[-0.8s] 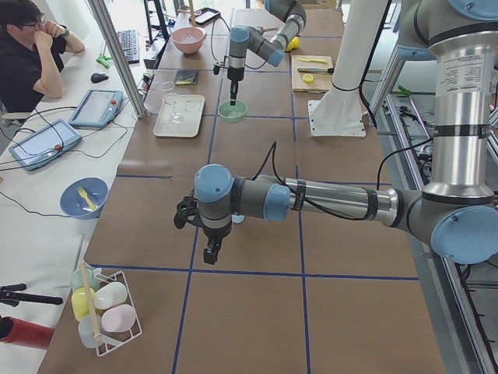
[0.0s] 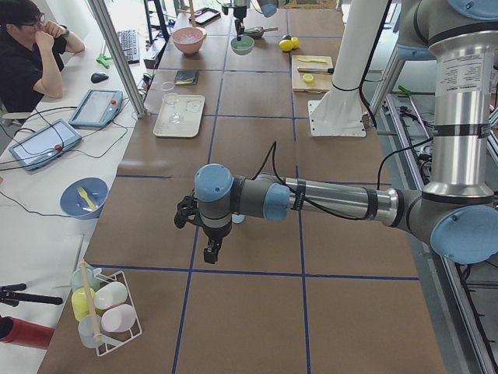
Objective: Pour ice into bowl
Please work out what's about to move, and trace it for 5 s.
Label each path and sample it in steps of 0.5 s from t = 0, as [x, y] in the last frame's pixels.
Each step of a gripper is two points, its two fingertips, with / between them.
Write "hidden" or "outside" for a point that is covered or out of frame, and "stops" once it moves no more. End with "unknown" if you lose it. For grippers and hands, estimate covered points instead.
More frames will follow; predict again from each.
robot's right gripper: [241, 39]/[241, 38] [247, 37]/[247, 36] [246, 41]/[246, 41] [247, 45]/[247, 44] [246, 43]/[244, 39] [243, 23]/[240, 17] [244, 7]/outside [245, 5]/outside stops

